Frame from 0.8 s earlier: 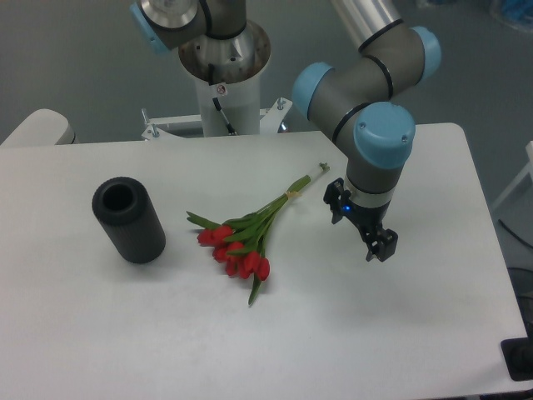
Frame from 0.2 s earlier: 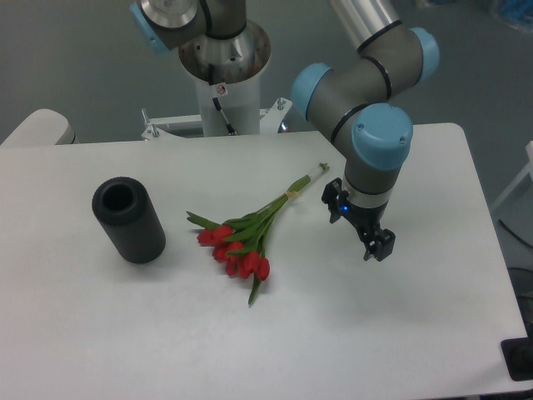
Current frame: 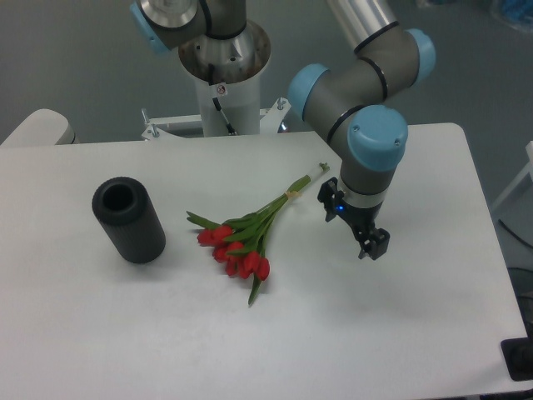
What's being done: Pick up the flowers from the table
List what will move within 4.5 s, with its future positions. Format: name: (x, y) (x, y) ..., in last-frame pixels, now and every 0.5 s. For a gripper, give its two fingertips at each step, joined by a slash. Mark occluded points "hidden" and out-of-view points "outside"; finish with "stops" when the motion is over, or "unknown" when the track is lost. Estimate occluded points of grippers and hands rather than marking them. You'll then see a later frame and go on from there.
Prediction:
bunch of red tulips: (250, 233) (250, 233) (250, 233) (250, 233) (252, 234) (260, 238) (281, 245) (307, 256) (326, 271) (336, 279)
gripper: (365, 254)/(333, 220) (332, 238)/(304, 205) (301, 224)/(271, 196) (278, 232)/(248, 204) (274, 228)/(255, 212) (271, 223)/(271, 223) (293, 234)/(293, 234) (328, 235)/(328, 235) (347, 255)/(347, 255) unknown

